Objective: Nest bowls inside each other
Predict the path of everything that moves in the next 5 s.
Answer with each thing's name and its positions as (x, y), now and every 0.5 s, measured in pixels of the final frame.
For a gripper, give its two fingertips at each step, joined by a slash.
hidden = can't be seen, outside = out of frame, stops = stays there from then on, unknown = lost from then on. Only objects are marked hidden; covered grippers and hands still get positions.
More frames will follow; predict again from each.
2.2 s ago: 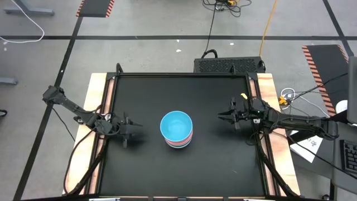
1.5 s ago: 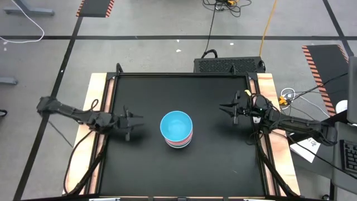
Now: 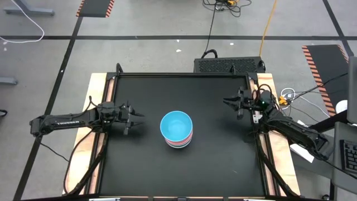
left gripper: (144, 116)/(143, 123) (145, 118)/(142, 125) (145, 120)/(140, 127) (146, 121)/(140, 128) (145, 119)/(143, 126) (146, 119)/(145, 126) (146, 119)/(146, 126) (147, 119)/(146, 126) (147, 122)/(146, 126) stops
right gripper: (223, 98)/(223, 102) (221, 105)/(221, 109) (219, 113)/(219, 116) (217, 120)/(217, 124) (218, 123)/(218, 126) (216, 121)/(217, 125) (216, 124)/(217, 128) (217, 130)/(219, 133) (218, 129)/(219, 131) (218, 127)/(218, 129) (216, 127)/(216, 128)

